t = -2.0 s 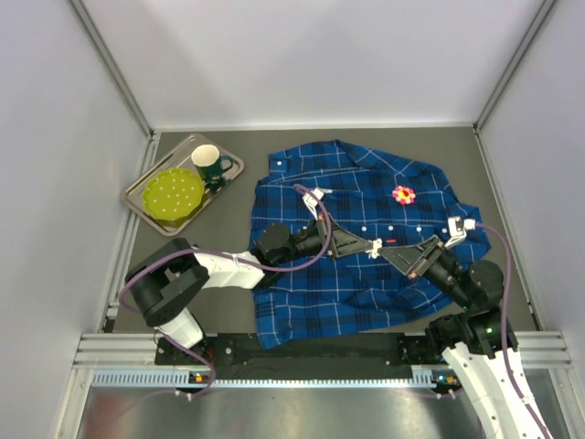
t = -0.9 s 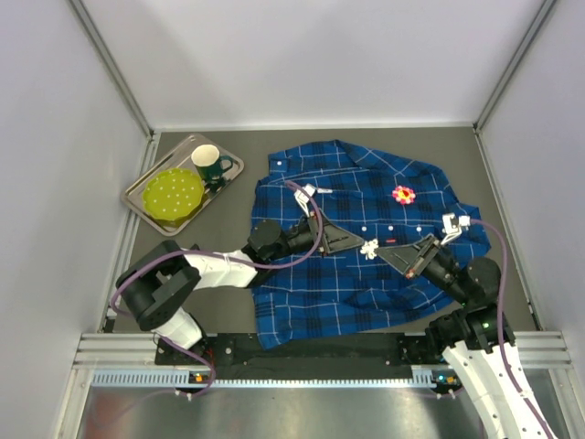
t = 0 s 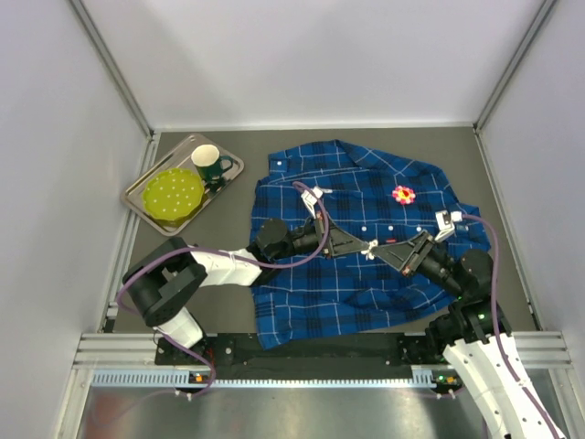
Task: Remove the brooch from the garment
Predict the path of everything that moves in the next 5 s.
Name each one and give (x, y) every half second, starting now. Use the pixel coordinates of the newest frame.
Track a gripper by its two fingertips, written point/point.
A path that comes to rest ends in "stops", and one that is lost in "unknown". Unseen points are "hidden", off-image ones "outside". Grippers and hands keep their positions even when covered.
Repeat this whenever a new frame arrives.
white leaf-shaped brooch: (370, 250) (371, 249) (369, 249) (367, 250) (357, 252) hidden hidden hidden hidden hidden hidden
left gripper: (368, 244)/(368, 248) (370, 244)/(370, 248) (367, 244)/(367, 248) (364, 244)/(364, 248) (355, 248)/(354, 251) (294, 242)/(293, 248) (260, 235)/(258, 243) (272, 228)/(272, 234) (280, 228)/(281, 234) stops
right gripper: (372, 248)/(373, 252) (373, 248)/(374, 252) (372, 251)/(373, 255) (372, 254)/(373, 258) (365, 253)/(366, 257) (363, 238)/(365, 241) (348, 225)/(351, 229) (310, 216)/(315, 222) (288, 211)/(296, 220) (283, 214)/(291, 223) (282, 216)/(290, 224)

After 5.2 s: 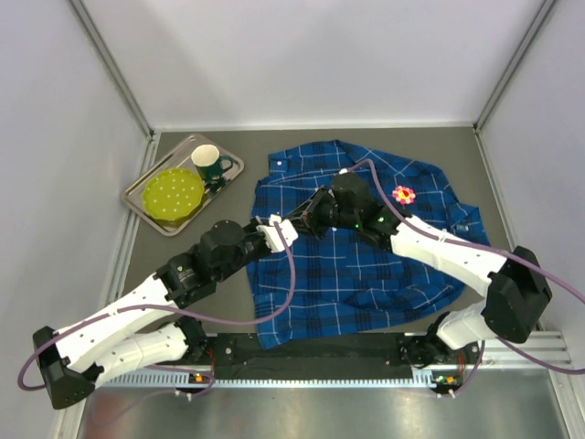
white leaf-shaped brooch: hidden hidden (273, 223) (274, 232) (290, 251) (291, 253) (292, 256) (290, 256) (286, 251) (283, 244) (284, 242)
left gripper: (282, 230)/(283, 235) (276, 226)/(276, 232) (270, 223)/(270, 230) (272, 227)/(270, 233) (286, 237)/(283, 242) (291, 242)/(287, 248) (295, 247)/(291, 253) (293, 248)/(290, 254) (288, 243)/(285, 248) (284, 237)/(282, 241) (285, 235)/(283, 240)
right gripper: (282, 217)/(290, 224) (280, 217)/(284, 223) (278, 218)/(279, 222) (280, 225)/(281, 229) (296, 244)/(297, 248) (297, 247)/(298, 251) (298, 250)/(299, 254) (298, 251)/(299, 254) (293, 250)/(294, 253) (286, 248)/(287, 251) (287, 246)/(288, 250)

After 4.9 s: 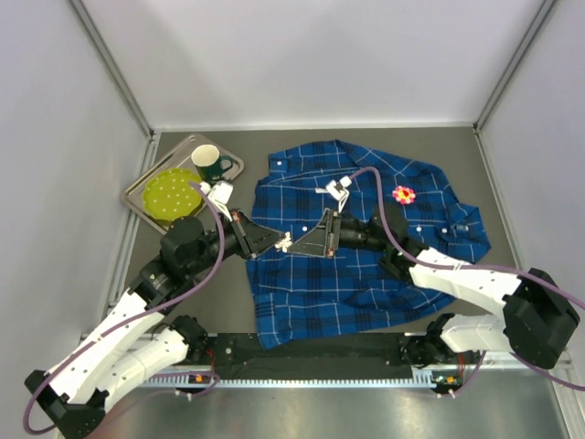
white leaf-shaped brooch: (284, 242) (284, 242) (284, 242) (274, 242) (233, 247) (206, 260) (197, 267) stops
left gripper: (285, 235)/(282, 240) (286, 235)/(283, 240) (284, 234)/(281, 239) (267, 227)/(262, 238) (229, 218)/(219, 248) (232, 221)/(224, 249) (234, 223)/(225, 251) stops
right gripper: (287, 247)/(288, 251) (288, 243)/(289, 247) (289, 241)/(290, 245) (280, 241)/(281, 245) (238, 245)/(239, 248) (212, 256)/(213, 260) (203, 265)/(204, 268) stops

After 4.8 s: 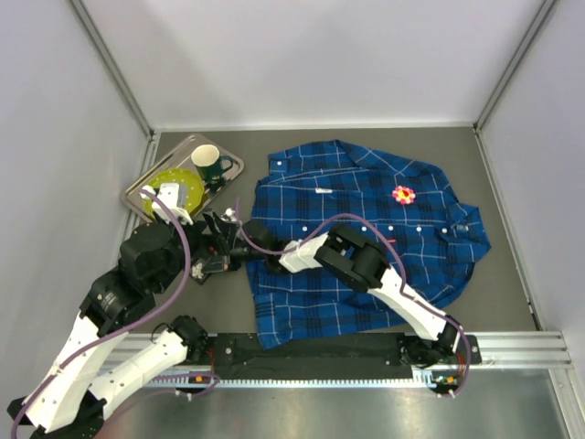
left gripper: (236, 224)/(228, 252) (236, 225)/(228, 252) (236, 225)/(229, 252) (237, 225)/(229, 252) (238, 225)/(230, 253) (238, 226)/(230, 254) (238, 227)/(228, 255) (238, 228)/(227, 256) (249, 224)/(235, 253) (300, 214)/(286, 231) (355, 205)/(340, 216)
right gripper: (201, 267)/(203, 271) (200, 264)/(202, 269) (201, 263)/(202, 267) (202, 263)/(203, 268) (202, 264)/(203, 269) (202, 264)/(205, 270) (206, 262)/(210, 269) (209, 261)/(215, 269) (244, 258)/(243, 266) (338, 229)/(342, 237) (403, 210)/(409, 218)

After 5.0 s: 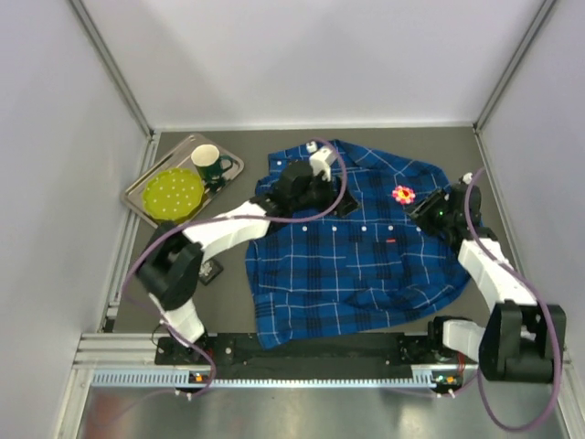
left gripper: (358, 205)/(343, 216) (376, 197)/(364, 207) (393, 188)/(386, 198) (402, 187)/(395, 196) (404, 191)/(394, 200) (406, 192)/(394, 202) (406, 189)/(399, 200) (400, 188)/(395, 200) (394, 187)/(388, 199) (384, 186)/(376, 195) (382, 188)/(373, 196)
right gripper: (406, 209)/(411, 218) (410, 204)/(415, 212) (415, 198)/(420, 207) (415, 193)/(420, 202) (411, 188)/(418, 198) (408, 184)/(416, 195) (408, 183)/(414, 194) (408, 186)/(414, 196) (407, 189)/(413, 197) (400, 191)/(406, 199) (394, 189)/(401, 199)

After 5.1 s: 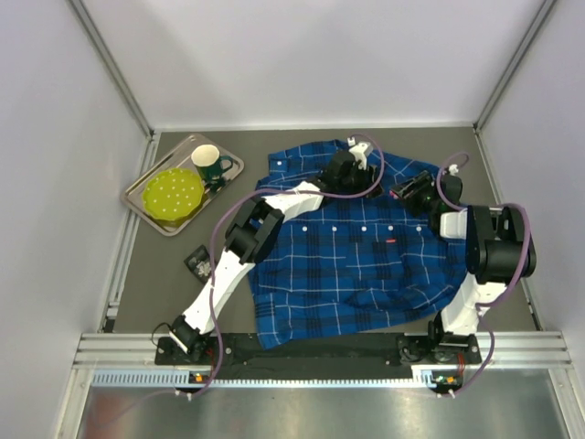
left gripper: (382, 189)/(373, 197) (385, 191)/(374, 198) (387, 192)/(376, 199) (398, 187)/(389, 195) (401, 191)/(389, 201) (401, 194)/(388, 203) (397, 194)/(385, 203) (389, 187)/(378, 197) (394, 170)/(377, 187) (399, 173)/(380, 188) (404, 179)/(387, 192)
right gripper: (392, 188)/(400, 198) (395, 186)/(401, 197) (399, 184)/(404, 196) (407, 187)/(412, 195) (402, 190)/(408, 198) (400, 188)/(406, 196) (396, 185)/(402, 194) (393, 182)/(401, 191) (395, 176)/(407, 187) (397, 175)/(409, 188) (402, 182)/(414, 197)

